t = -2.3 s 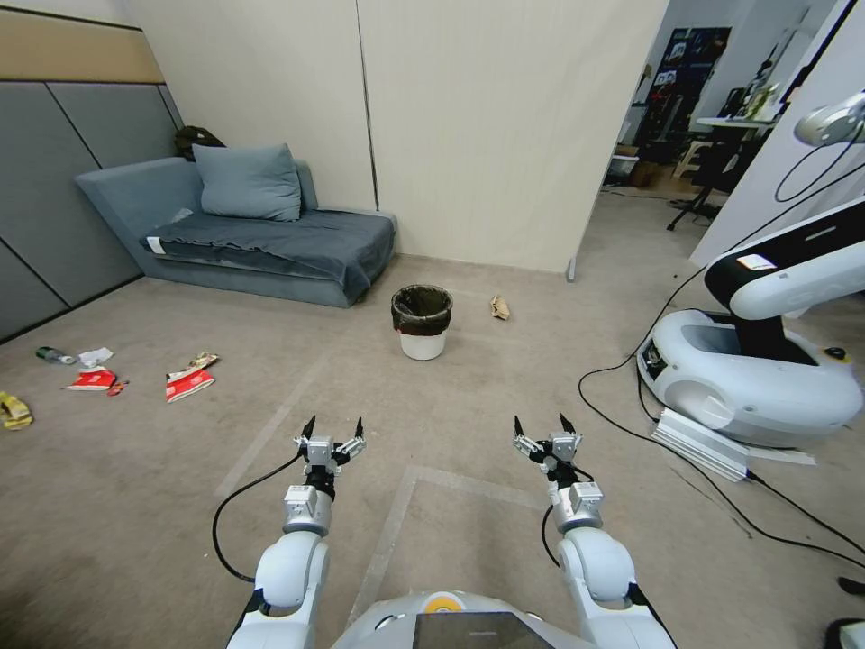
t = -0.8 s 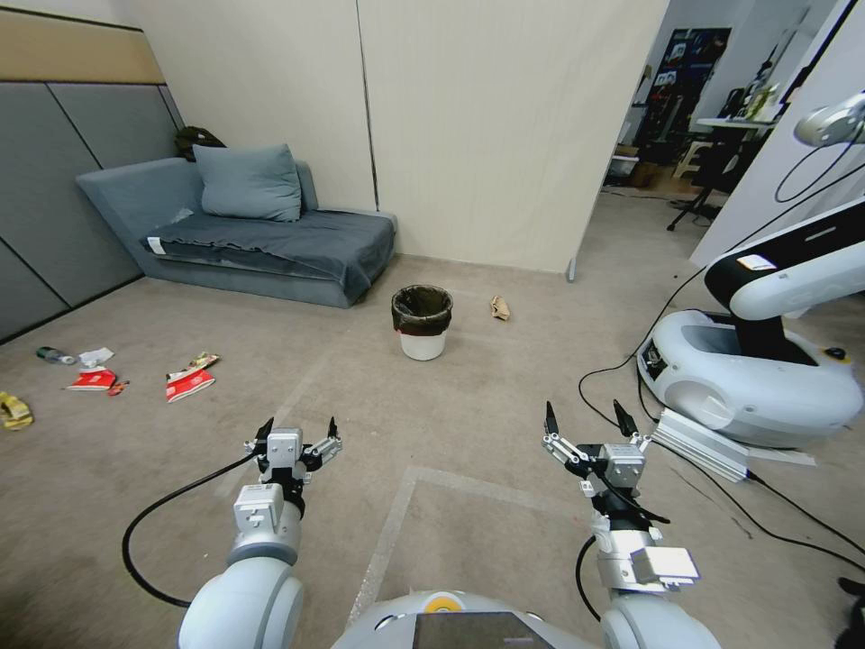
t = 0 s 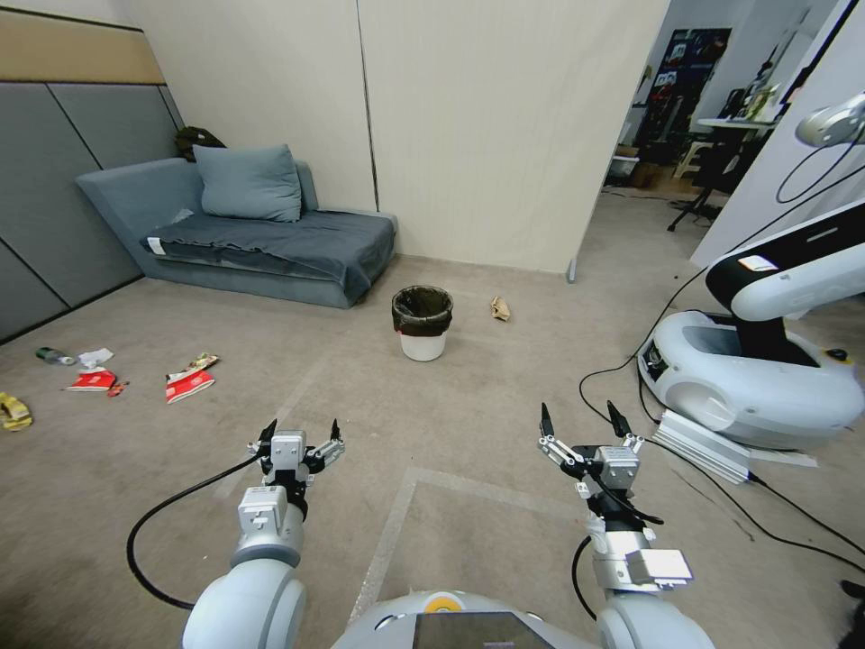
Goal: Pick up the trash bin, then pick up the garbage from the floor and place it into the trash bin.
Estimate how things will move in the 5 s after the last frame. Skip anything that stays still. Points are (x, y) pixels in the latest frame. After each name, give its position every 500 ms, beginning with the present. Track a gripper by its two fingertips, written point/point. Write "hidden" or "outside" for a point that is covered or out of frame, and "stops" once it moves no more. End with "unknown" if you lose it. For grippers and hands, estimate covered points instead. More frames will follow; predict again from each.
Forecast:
white trash bin with black liner: (422, 322) (422, 340) (423, 359) (423, 384) (424, 415) stops
crumpled brown paper bag: (500, 308) (505, 321) (511, 335) (518, 353) (527, 375) stops
robot's left gripper: (279, 423)/(337, 422) (280, 424)/(338, 423) (280, 424)/(338, 423) (281, 425)/(339, 424) (281, 425)/(339, 424) (283, 425)/(340, 424) (304, 410)/(357, 410) (349, 381)/(392, 384) (371, 385)/(409, 386) (374, 394)/(410, 394) (375, 403)/(410, 403)
robot's right gripper: (604, 404)/(541, 406) (602, 404)/(538, 407) (598, 405)/(536, 409) (597, 405)/(535, 410) (594, 406)/(532, 412) (586, 405)/(525, 413) (583, 403)/(522, 412) (577, 398)/(517, 409) (572, 402)/(513, 415) stops

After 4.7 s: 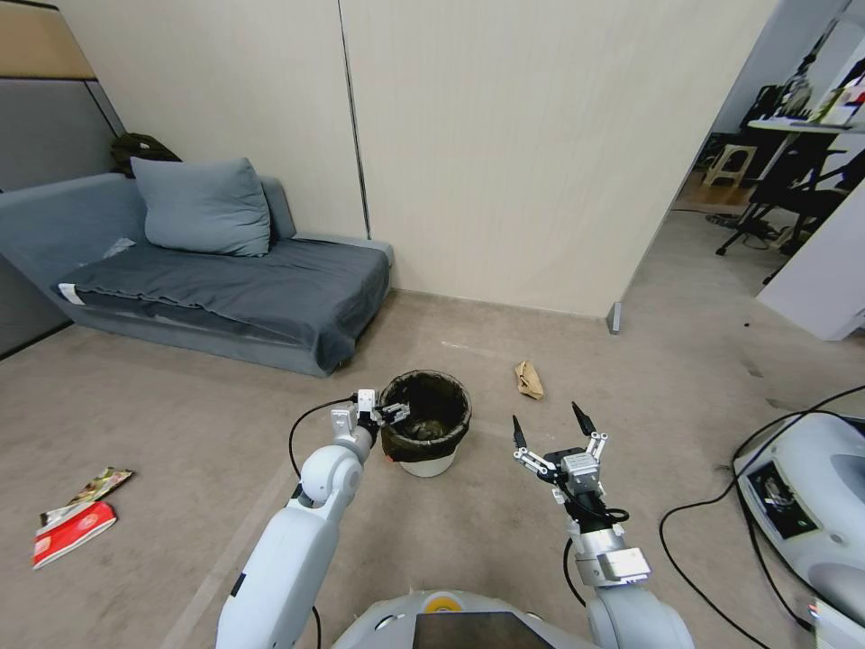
white trash bin with black liner: (424, 422) (424, 422) (422, 423) (429, 427) (429, 428) (423, 427) (413, 428) (403, 428) (393, 429) stops
crumpled brown paper bag: (528, 380) (528, 380) (528, 380) (530, 381) (530, 381) (529, 380) (528, 380) (528, 380) (528, 380) (533, 392) (538, 408)
robot's left gripper: (375, 398)/(410, 398) (373, 408)/(408, 407) (372, 424)/(404, 422) (393, 429)/(405, 428) (397, 434)/(398, 434) (384, 421)/(384, 421) (348, 410)/(349, 409) (332, 415)/(333, 415) stops
robot's right gripper: (569, 406)/(512, 419) (568, 406)/(510, 420) (567, 407)/(509, 422) (565, 409)/(508, 424) (579, 406)/(519, 418) (589, 402)/(526, 411) stops

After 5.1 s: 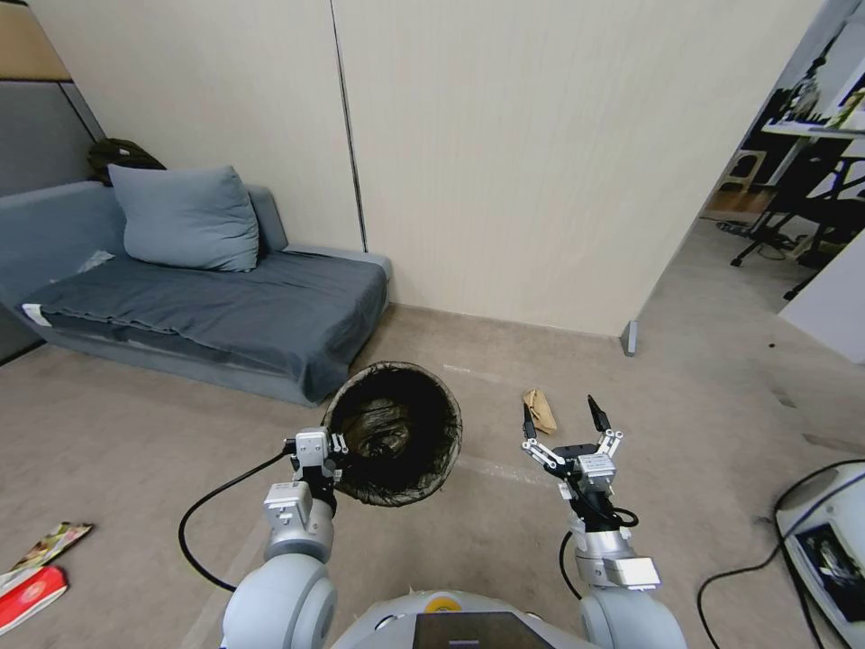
crumpled brown paper bag: (539, 411) (546, 430) (549, 437) stops
robot's right gripper: (585, 399)/(523, 407) (585, 400)/(523, 409) (584, 396)/(522, 405) (591, 386)/(529, 394) (595, 384)/(534, 390) (594, 388)/(534, 393) (591, 396)/(537, 397) (579, 409)/(533, 407) (565, 422)/(527, 420) (559, 420)/(524, 419) (555, 433)/(522, 433)

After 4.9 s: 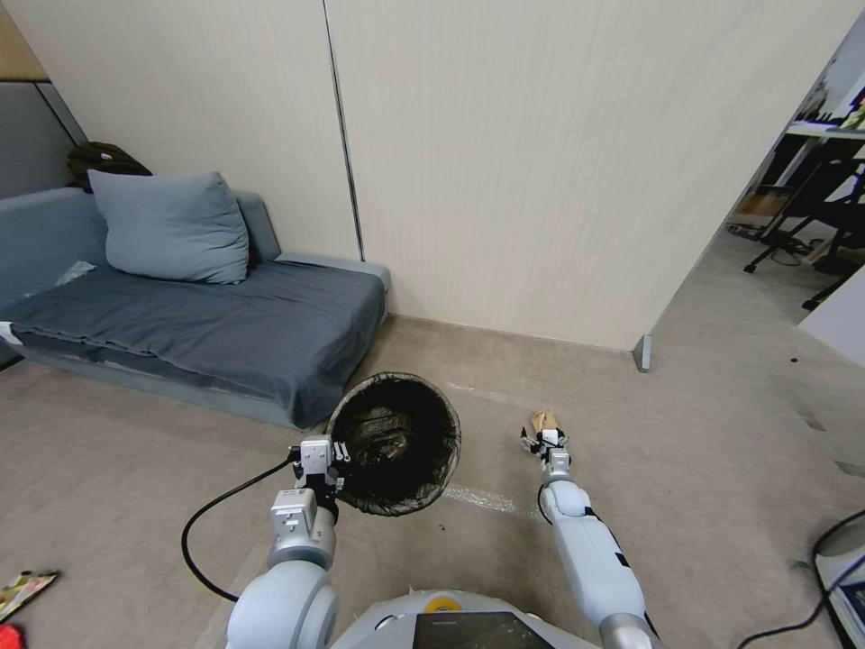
crumpled brown paper bag: (549, 437) (549, 437) (546, 435) (543, 434) (546, 398) (512, 352) (442, 385) (395, 421) (396, 432) (394, 442) (380, 445)
robot's right gripper: (555, 431)/(522, 430) (554, 445)/(526, 444) (549, 447)/(536, 447) (542, 444)/(542, 444) (544, 418)/(544, 418) (507, 366)/(507, 366) (428, 414)/(428, 415) (401, 456)/(401, 456) (407, 463)/(404, 465) (419, 453)/(395, 475) (428, 450)/(389, 486)

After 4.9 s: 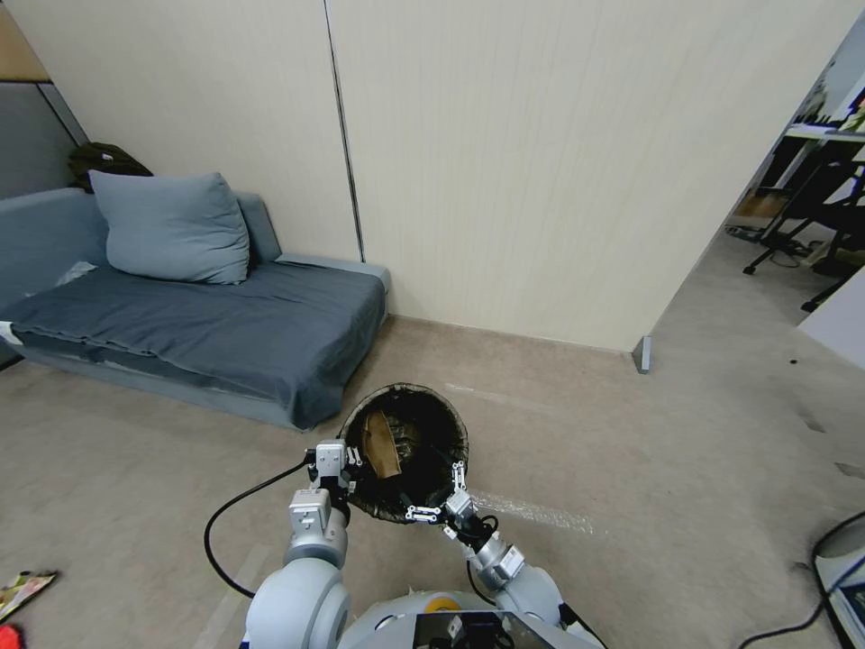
robot's right gripper: (428, 451)/(390, 485) (456, 410)/(407, 448) (549, 386)/(488, 396) (569, 400)/(507, 405) (572, 398)/(511, 403) (561, 403)/(501, 409) stops

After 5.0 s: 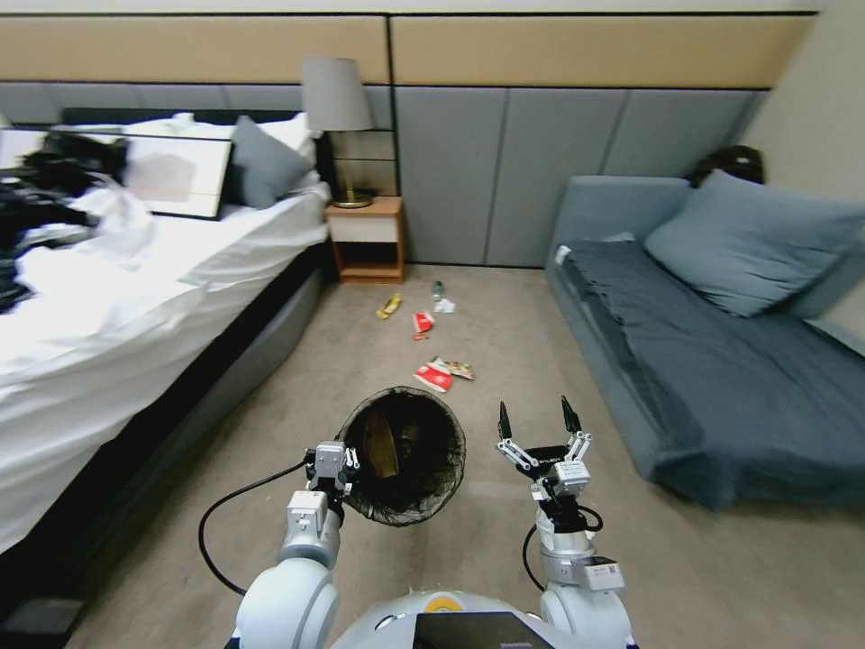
robot's right gripper: (559, 399)/(500, 406) (559, 397)/(499, 404) (561, 397)/(501, 404) (563, 398)/(504, 403) (563, 398)/(504, 403) (563, 398)/(504, 404) (561, 399)/(502, 405) (558, 398)/(499, 405) (559, 395)/(500, 404) (551, 381)/(503, 389) (528, 392)/(491, 404)

